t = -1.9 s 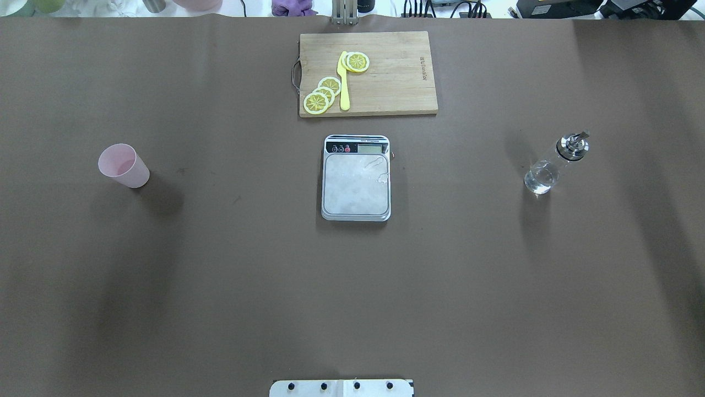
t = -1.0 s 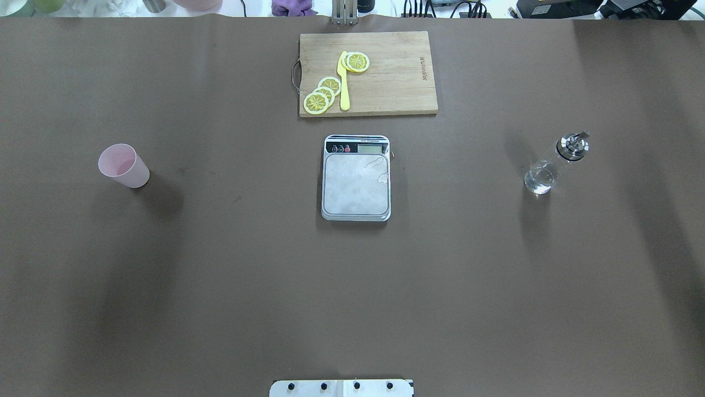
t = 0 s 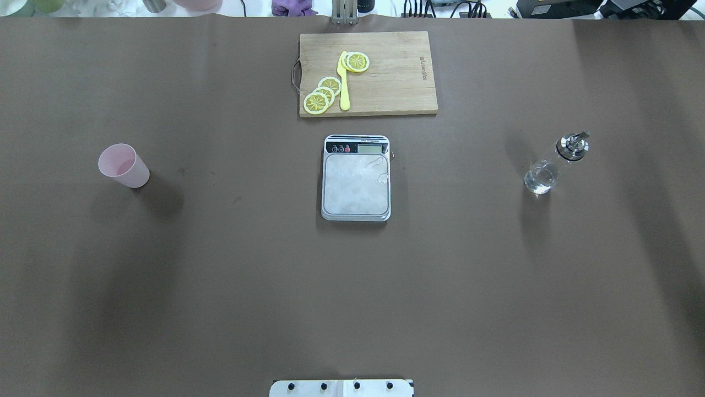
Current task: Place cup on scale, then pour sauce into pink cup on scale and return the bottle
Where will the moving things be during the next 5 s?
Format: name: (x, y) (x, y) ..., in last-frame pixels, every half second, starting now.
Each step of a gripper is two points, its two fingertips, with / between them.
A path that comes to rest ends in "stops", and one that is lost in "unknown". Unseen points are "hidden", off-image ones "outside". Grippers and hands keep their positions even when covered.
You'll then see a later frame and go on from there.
pink plastic cup: (125, 167) (125, 167) (125, 167) (125, 167) (125, 167) (125, 167) (125, 167) (126, 166) (130, 146) (179, 125) (248, 125)
robot's left gripper: outside outside outside/(19, 90) (61, 140)/(104, 130) (82, 157)/(120, 148) (86, 163)/(116, 156) (93, 168)/(118, 164) (105, 170)/(113, 169) (101, 156)/(102, 155) (150, 117)/(151, 117) (259, 147)/(260, 146)

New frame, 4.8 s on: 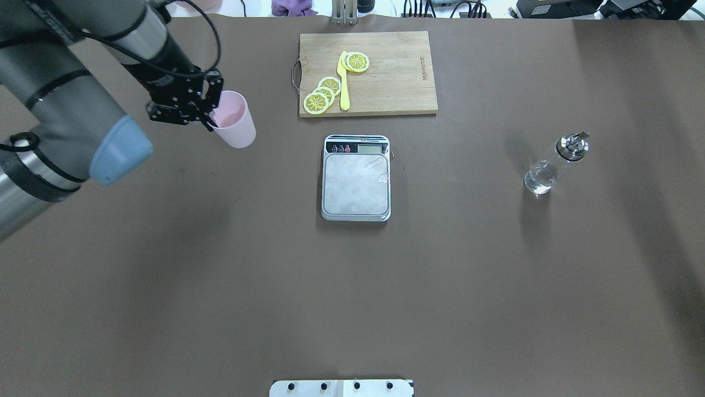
pink plastic cup: (231, 119) (272, 134) (313, 150) (354, 165) stops
robot's left gripper: (215, 129)/(216, 128) (307, 153)/(308, 152) (331, 158)/(332, 158) (340, 174)/(340, 173) (339, 175)/(340, 175) (313, 174)/(341, 154) (262, 152)/(304, 120) (241, 153)/(283, 121) (235, 154)/(277, 123) stops
robot's right gripper: outside outside outside outside outside outside outside (650, 172)/(698, 163) (594, 171)/(640, 162) (569, 193)/(615, 181) (573, 205)/(612, 192)

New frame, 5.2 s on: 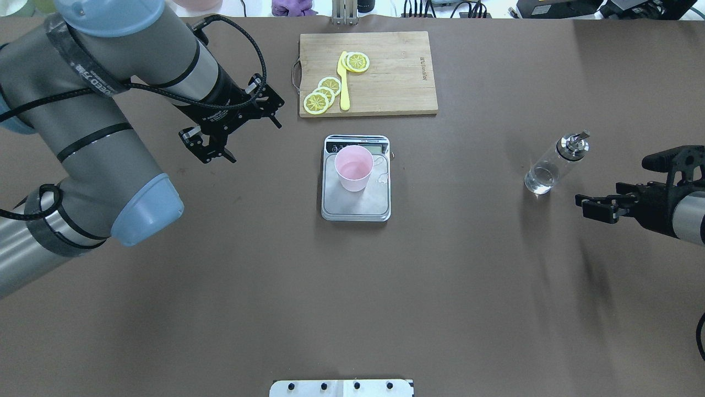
clear glass bottle with metal spout: (555, 164) (555, 164) (555, 164) (555, 164) (555, 164) (555, 164) (555, 164) (553, 155) (549, 134) (531, 112) (518, 99)
robot's right gripper: (575, 199)/(613, 188) (559, 184)/(598, 173) (541, 182)/(579, 170) (540, 185)/(575, 171) (532, 171)/(567, 158) (530, 168)/(564, 156) (532, 165)/(563, 154) (531, 160)/(556, 151) (528, 138)/(552, 129) (508, 114)/(533, 106) (494, 98)/(521, 89)

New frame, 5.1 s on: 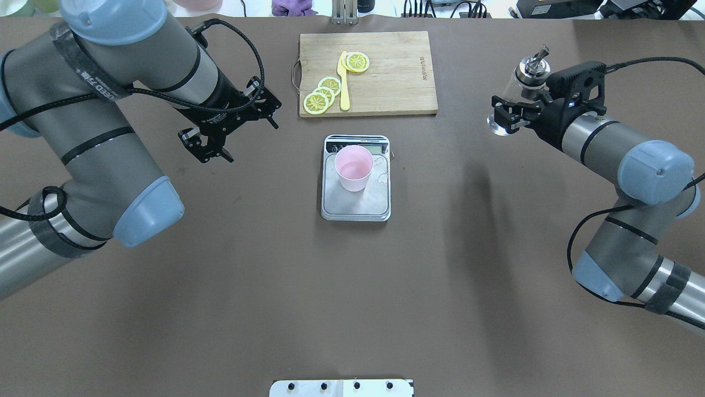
clear glass bottle with metal spout: (517, 97) (480, 110) (464, 124) (461, 140) (454, 143) (441, 133) (436, 127) (432, 122) stops
robot's left gripper: (231, 155)/(272, 125) (206, 140)/(249, 114) (192, 136)/(235, 111) (186, 139)/(230, 115) (179, 141)/(223, 120) (178, 142)/(222, 121) stops
robot's right gripper: (492, 100)/(519, 90) (461, 109)/(489, 93) (457, 128)/(480, 105) (454, 145)/(472, 122) (445, 148)/(458, 126) (438, 139)/(448, 116) (430, 132)/(437, 110) (431, 127)/(436, 104) (428, 120)/(430, 97) stops

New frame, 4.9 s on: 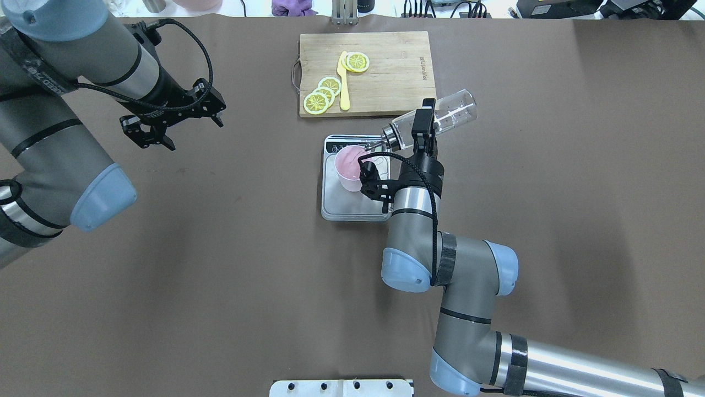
clear glass bottle with metal spout: (430, 121) (428, 124) (426, 128) (425, 121) (447, 109) (499, 109) (546, 125) (577, 141) (581, 151) stops
robot's right gripper: (431, 122)/(428, 100) (431, 121)/(428, 100) (422, 129)/(428, 107) (417, 126)/(431, 104) (435, 106)/(461, 88) (484, 106)/(515, 94) (525, 121)/(555, 116) (557, 137)/(586, 134) (559, 147)/(587, 144) stops

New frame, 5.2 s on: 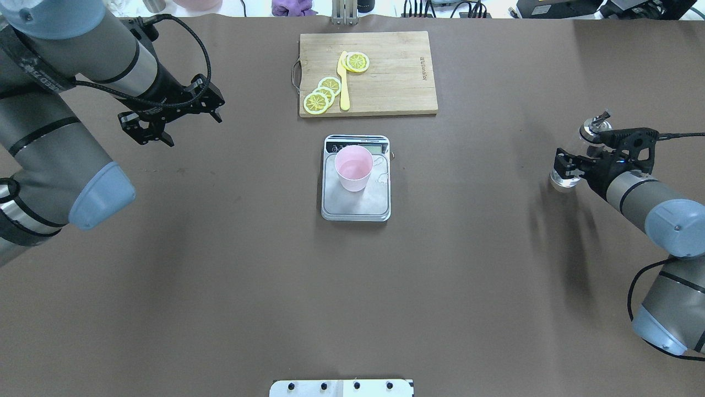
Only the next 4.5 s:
robot's left gripper: (173, 141)/(217, 119) (172, 141)/(216, 120) (172, 141)/(216, 120) (172, 142)/(215, 121) (171, 142)/(215, 121) (171, 142)/(214, 121) (172, 143)/(215, 121) (169, 138)/(213, 116) (112, 93)/(159, 79) outside/(1, 55)
robot's right gripper: (557, 151)/(586, 148) (553, 152)/(593, 150) (557, 154)/(596, 153) (563, 167)/(603, 165) (579, 190)/(620, 189) (606, 205)/(648, 203) (660, 162)/(702, 161) outside outside outside

